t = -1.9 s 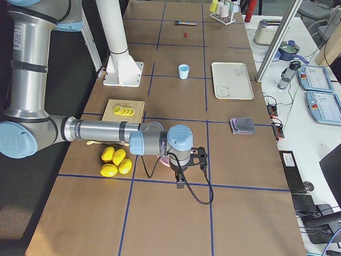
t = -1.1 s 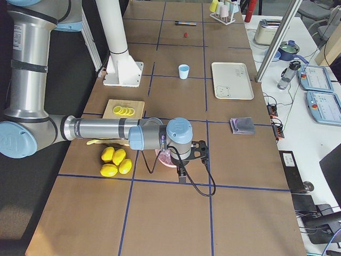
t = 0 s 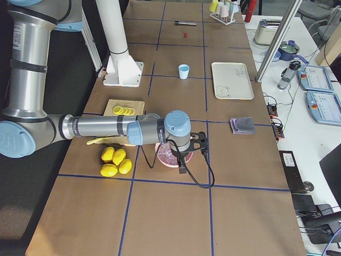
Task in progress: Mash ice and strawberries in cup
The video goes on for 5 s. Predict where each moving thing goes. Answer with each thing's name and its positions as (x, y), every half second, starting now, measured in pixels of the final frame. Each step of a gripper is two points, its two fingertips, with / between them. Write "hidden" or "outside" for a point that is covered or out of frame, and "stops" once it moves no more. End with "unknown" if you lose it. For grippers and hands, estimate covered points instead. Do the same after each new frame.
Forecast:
clear ice cube: (172, 157) (172, 157) (172, 157) (172, 157) (172, 157) (172, 157) (173, 156) (174, 156) (177, 151) (185, 137) (189, 122)
robot's right gripper: (181, 151)/(183, 170) (187, 137)/(186, 154) (186, 134)/(182, 149) (181, 143)/(175, 157) (177, 147)/(172, 159) (177, 150)/(173, 160) (179, 151)/(175, 160) (179, 152)/(177, 157) (181, 148)/(180, 152) (187, 134)/(187, 138) (188, 127)/(189, 130)

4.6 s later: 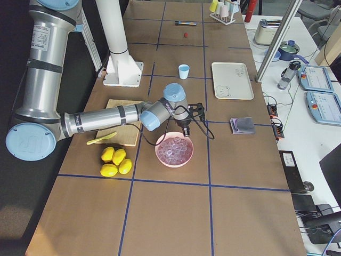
clear ice cube: (186, 135) (189, 119) (191, 103) (193, 88) (190, 77) (188, 66) hidden hidden hidden hidden hidden
robot's right gripper: (188, 132)/(188, 135) (188, 126)/(189, 130) (192, 111)/(193, 114) (191, 84)/(192, 87) (189, 67)/(189, 69) (188, 61)/(188, 63) (186, 64)/(186, 66) (185, 61)/(186, 68) (190, 60)/(190, 68) (194, 73)/(197, 82) (196, 90)/(201, 100)

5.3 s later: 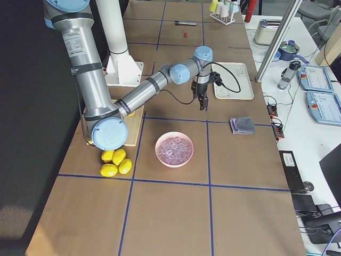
clear ice cube: (180, 151) (180, 151) (180, 151) (180, 151) (180, 151) (180, 151) (180, 149) (180, 145) (181, 141) (189, 123) (194, 100)
robot's right gripper: (195, 99)/(202, 109) (188, 115)/(196, 127) (180, 129)/(187, 140) (172, 135)/(179, 147) (171, 140)/(177, 150) (173, 141)/(179, 151) (173, 142)/(178, 150) (174, 145)/(176, 148) (174, 140)/(177, 143) (186, 121)/(188, 125) (196, 94)/(197, 97)

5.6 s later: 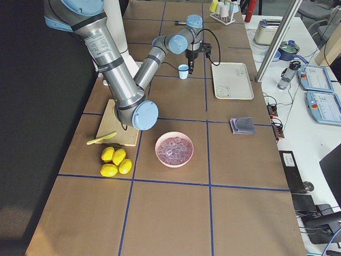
clear ice cube: (190, 73) (185, 65) hidden hidden hidden hidden hidden hidden hidden hidden hidden
robot's right gripper: (190, 71)/(190, 74) (186, 61)/(185, 63) (184, 62)/(183, 64) (184, 64)/(183, 66) (184, 63)/(182, 68) (188, 62)/(187, 70) (188, 80)/(191, 90) (179, 103)/(185, 115) (166, 131)/(174, 144) (165, 144)/(172, 156) (168, 147)/(174, 157)

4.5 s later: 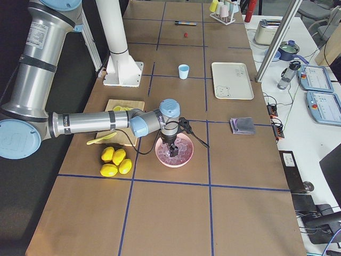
clear ice cube: (173, 154) (173, 154) (173, 154) (173, 154) (186, 137) (199, 120) (202, 96) (198, 82) (193, 68) (189, 64) (186, 65)
robot's right gripper: (165, 144)/(172, 156) (168, 147)/(174, 157) (167, 148)/(173, 157) (169, 151)/(171, 154) (179, 141)/(181, 144) (197, 118)/(199, 121) (202, 93)/(202, 96) (200, 78)/(200, 80) (195, 65)/(195, 67) (189, 61)/(189, 63) (185, 64)/(185, 66)

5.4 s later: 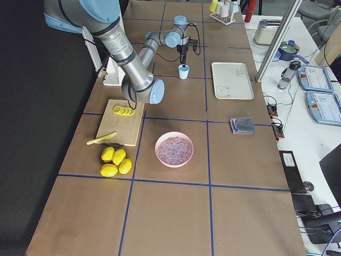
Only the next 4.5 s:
robot's left gripper: outside/(188, 1) outside/(188, 1) outside/(188, 1) outside/(189, 1) outside/(190, 1) outside/(194, 1) outside/(195, 2) (193, 9)/(191, 13) (188, 22)/(186, 27) (186, 29)/(184, 34)
robot's right gripper: (184, 65)/(184, 67) (184, 63)/(183, 69) (191, 61)/(190, 70) (206, 71)/(207, 81) (209, 101)/(214, 113) (191, 143)/(199, 159) (176, 164)/(179, 183) stops

